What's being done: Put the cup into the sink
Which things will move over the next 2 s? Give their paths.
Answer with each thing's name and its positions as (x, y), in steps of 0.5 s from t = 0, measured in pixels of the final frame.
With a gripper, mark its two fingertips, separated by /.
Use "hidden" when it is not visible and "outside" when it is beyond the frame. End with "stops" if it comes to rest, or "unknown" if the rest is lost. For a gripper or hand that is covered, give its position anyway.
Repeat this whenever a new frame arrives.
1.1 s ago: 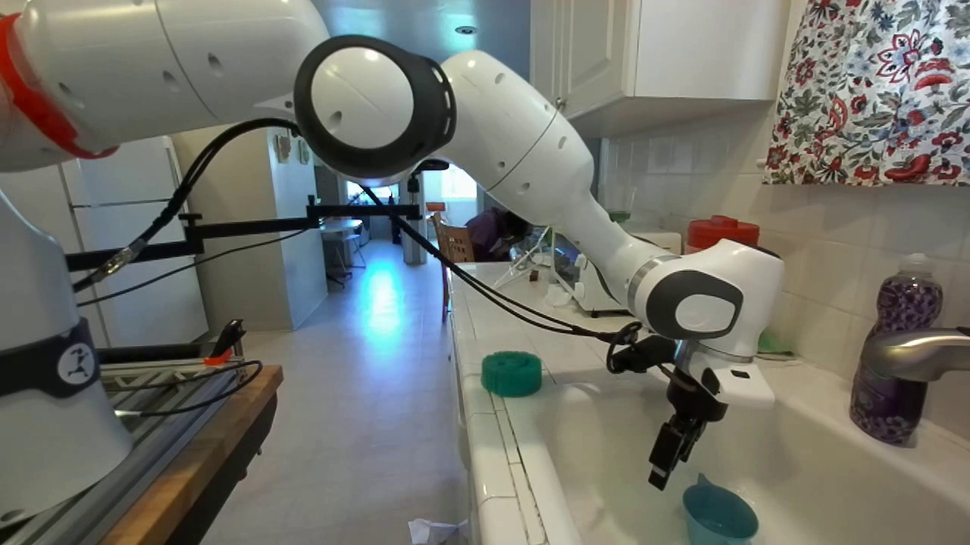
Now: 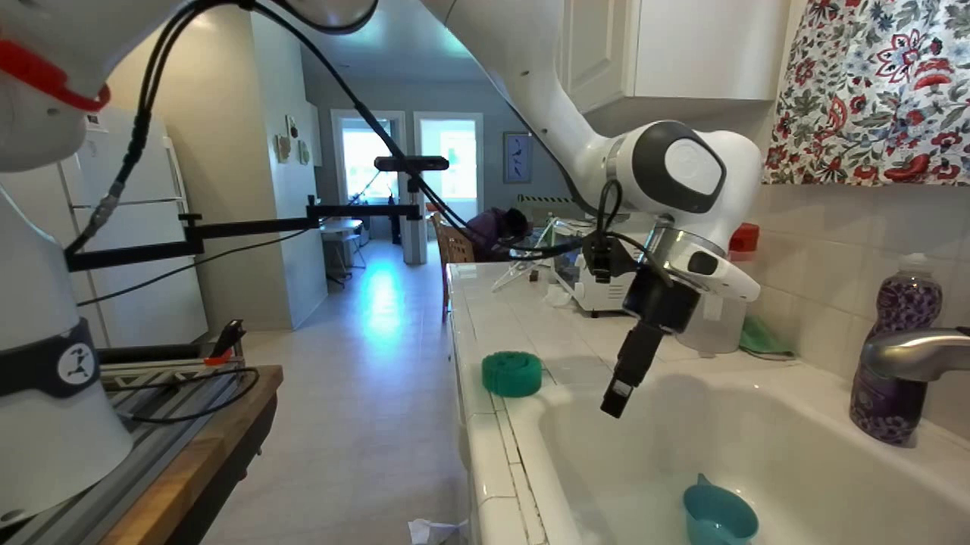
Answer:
gripper: (614, 416)/(615, 406) (619, 392)/(617, 377) (605, 389)/(601, 364) (588, 374)/(571, 354) (618, 365)/(590, 350)

